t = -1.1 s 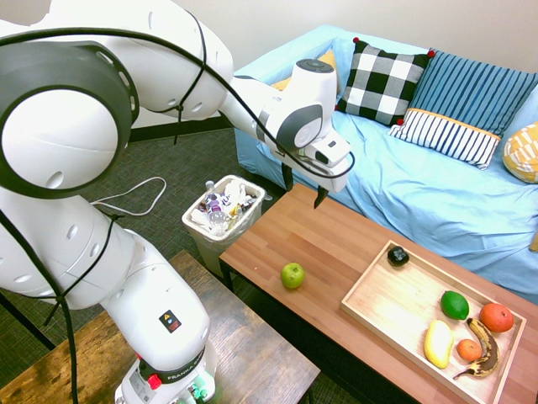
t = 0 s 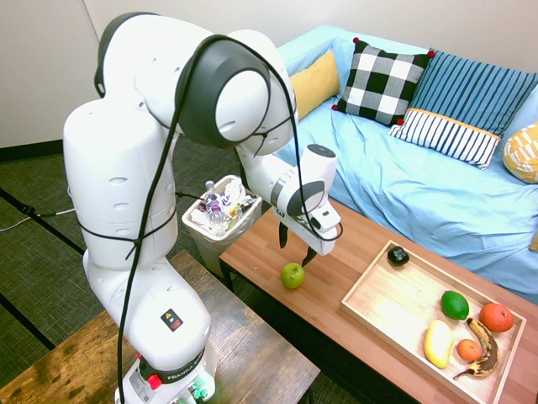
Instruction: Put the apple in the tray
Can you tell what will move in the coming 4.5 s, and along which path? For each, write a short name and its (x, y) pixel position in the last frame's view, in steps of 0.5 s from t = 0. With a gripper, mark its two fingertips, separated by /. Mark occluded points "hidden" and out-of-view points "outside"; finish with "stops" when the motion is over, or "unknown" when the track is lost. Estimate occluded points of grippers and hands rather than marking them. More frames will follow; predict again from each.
green apple: (293, 275) (293, 275) (293, 275) (295, 273) (323, 263) (383, 268) (415, 287) (411, 297) (405, 300) (405, 300)
gripper: (305, 261)/(286, 244) (303, 275)/(286, 259) (301, 285)/(284, 268) (299, 285)/(284, 269) (332, 268)/(317, 253) (395, 274)/(378, 256) (423, 302)/(406, 283) (414, 309)/(399, 290) (411, 312)/(395, 293) (415, 313)/(396, 290)

